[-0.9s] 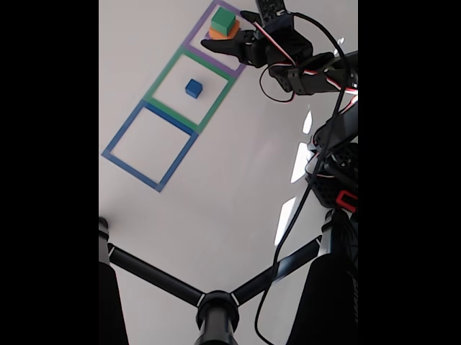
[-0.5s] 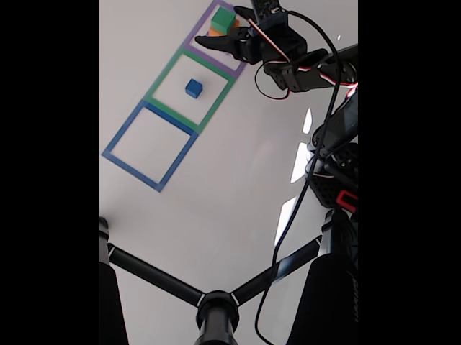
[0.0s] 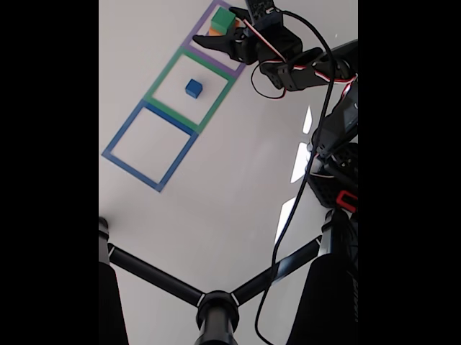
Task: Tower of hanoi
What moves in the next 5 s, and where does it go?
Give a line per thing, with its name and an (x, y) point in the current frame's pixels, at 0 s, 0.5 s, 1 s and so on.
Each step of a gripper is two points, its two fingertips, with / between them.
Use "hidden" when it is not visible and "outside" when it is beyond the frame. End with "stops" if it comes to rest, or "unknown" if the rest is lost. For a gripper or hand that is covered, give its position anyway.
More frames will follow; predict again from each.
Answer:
green cube: (223, 21) (223, 21) (223, 20) (220, 19) (215, 10) (226, 7) (229, 31) (205, 69) (182, 108) (167, 128) (159, 135)
black robot gripper: (193, 37)/(229, 9) (200, 28)/(228, 9) (209, 22)/(228, 9) (206, 22)/(225, 9) (203, 16)/(221, 2) (216, 16)/(234, 2) (215, 43)/(237, 17) (194, 83)/(210, 56) (173, 123)/(182, 94) (160, 142)/(166, 115) (152, 147)/(158, 124)

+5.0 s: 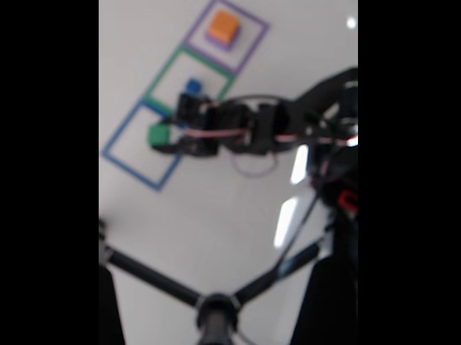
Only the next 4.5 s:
green cube: (159, 135) (158, 144) (155, 144) stops
black robot gripper: (152, 147)/(158, 124) (151, 156)/(156, 133) (147, 155)/(152, 132) (146, 160)/(152, 127) (148, 156)/(156, 118) (171, 127)/(180, 99) (214, 92)/(222, 78) (246, 72)/(254, 61) (242, 74)/(252, 60) (205, 98)/(230, 67)

